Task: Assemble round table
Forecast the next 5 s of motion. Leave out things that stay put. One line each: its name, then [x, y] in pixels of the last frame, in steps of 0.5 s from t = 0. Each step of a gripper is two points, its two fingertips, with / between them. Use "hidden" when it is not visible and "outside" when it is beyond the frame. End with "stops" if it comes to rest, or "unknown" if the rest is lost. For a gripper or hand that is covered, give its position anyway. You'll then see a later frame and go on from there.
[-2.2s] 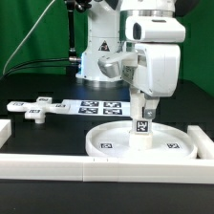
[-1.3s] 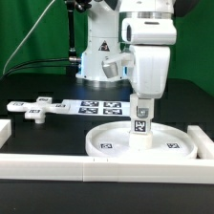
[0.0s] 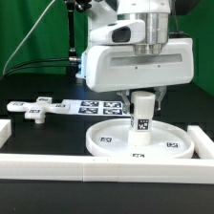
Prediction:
gripper: [132, 113]/[151, 110] [130, 112]/[152, 111] [129, 111]/[151, 111] [130, 110]/[151, 111] [136, 108]/[150, 112] [135, 107]/[154, 113] [131, 106]/[160, 108] [129, 108]/[164, 107] [128, 110]/[164, 105] [130, 111]/[162, 104] [133, 112]/[158, 104]

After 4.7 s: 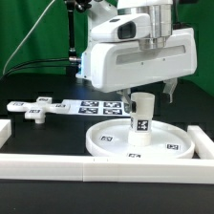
gripper: [133, 111]/[162, 104] [134, 112]/[156, 103] [136, 113]/[146, 104] [136, 113]/[141, 105] [136, 112]/[141, 106] [133, 112]/[144, 106] [130, 111]/[148, 107] [130, 110]/[152, 108] [129, 109]/[153, 109] [132, 108]/[152, 110] [140, 106]/[153, 110]

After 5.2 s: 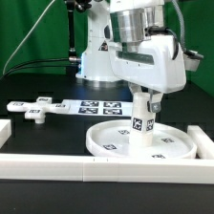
gripper: [141, 106]/[152, 110] [131, 106]/[159, 109] [127, 109]/[163, 109] [129, 112]/[166, 109] [127, 115]/[160, 109] [131, 114]/[152, 110] [132, 113]/[154, 110] [130, 112]/[153, 111] [120, 101]/[156, 99] [112, 90]/[149, 87] [79, 90]/[114, 87]

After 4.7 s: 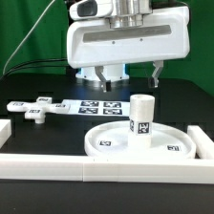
gripper: [111, 91]/[148, 87] [63, 89]/[99, 86] [57, 91]/[91, 88] [33, 94]/[66, 89] [28, 97]/[55, 92] [26, 99]/[53, 93] [22, 104]/[48, 100] [24, 105]/[50, 101] [24, 107]/[51, 103] [24, 111]/[51, 106] [28, 111]/[46, 108]

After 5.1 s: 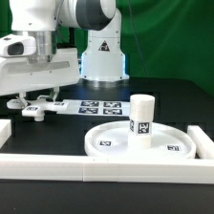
white cross-shaped table base: [38, 107] [65, 90] [113, 75] [133, 71] [148, 66] [151, 68] [146, 78] [145, 81] [148, 82] [147, 82] [145, 82]
gripper: [28, 111]/[46, 107] [51, 96]/[70, 92] [101, 76]/[122, 74] [112, 80]/[132, 78] [139, 64]/[160, 62] [140, 70]/[159, 68] [134, 81]/[153, 78] [134, 83]/[153, 81] [138, 84]/[157, 81] [136, 85]/[155, 82] [134, 84]/[154, 82]

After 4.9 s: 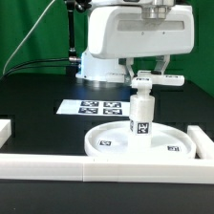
white cross-shaped table base: [145, 82] [145, 82] [143, 81] [144, 82] [143, 88] stops
gripper: [134, 84]/[153, 82] [134, 84]/[155, 82] [131, 83]/[153, 81] [132, 82]/[154, 81] [132, 90]/[153, 88] [130, 92]/[152, 90] [130, 92]/[152, 90] [130, 92]/[152, 90] [130, 91]/[155, 90] [130, 91]/[155, 90] [134, 90]/[155, 90]

